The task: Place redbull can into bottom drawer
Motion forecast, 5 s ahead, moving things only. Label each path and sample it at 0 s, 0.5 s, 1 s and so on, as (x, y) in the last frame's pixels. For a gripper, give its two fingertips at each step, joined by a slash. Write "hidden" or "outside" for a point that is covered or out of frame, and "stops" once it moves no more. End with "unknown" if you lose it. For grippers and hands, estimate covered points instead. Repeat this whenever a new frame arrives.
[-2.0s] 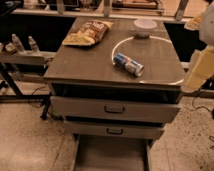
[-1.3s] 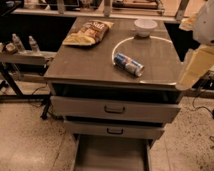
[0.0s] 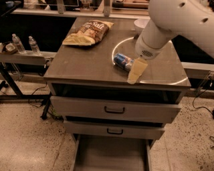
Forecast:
blue and silver Red Bull can: (129, 64) (129, 64) (135, 62) (144, 59) (152, 56) (171, 55) (180, 57) (187, 61) (204, 68) (209, 83) (213, 98)
robot gripper with yellow fingers: (131, 82)/(138, 45) (124, 78)/(133, 47) (127, 73)/(136, 48) (137, 68)/(143, 48) (147, 62)/(150, 49) (164, 61)/(166, 48) (175, 63)/(174, 50) (182, 67)/(180, 53) (200, 75)/(196, 61) outside outside

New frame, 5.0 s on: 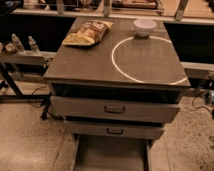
blue and silver Red Bull can: (213, 98) (211, 117) (208, 135) (195, 151) (190, 157) (170, 160) (150, 159) (140, 159) (136, 160) (129, 160) (124, 161)
robot gripper with yellow fingers: outside outside (211, 146)/(204, 126) (198, 160)/(191, 142) (192, 164)/(185, 148) (171, 168)/(166, 152) (151, 167)/(149, 152) (140, 166)/(139, 153) (136, 167)/(135, 154) (129, 167)/(129, 155) (123, 167)/(124, 155)

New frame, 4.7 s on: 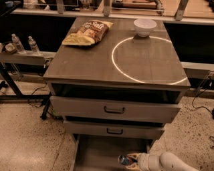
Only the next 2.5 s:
blue and silver Red Bull can: (127, 161) (122, 161) (120, 160) (119, 162) (120, 167) (120, 166)
robot gripper with yellow fingers: (126, 167)/(127, 155) (121, 167)/(122, 155) (119, 166)/(120, 155) (118, 169)/(119, 153) (121, 170)/(124, 146) (129, 170)/(132, 145)

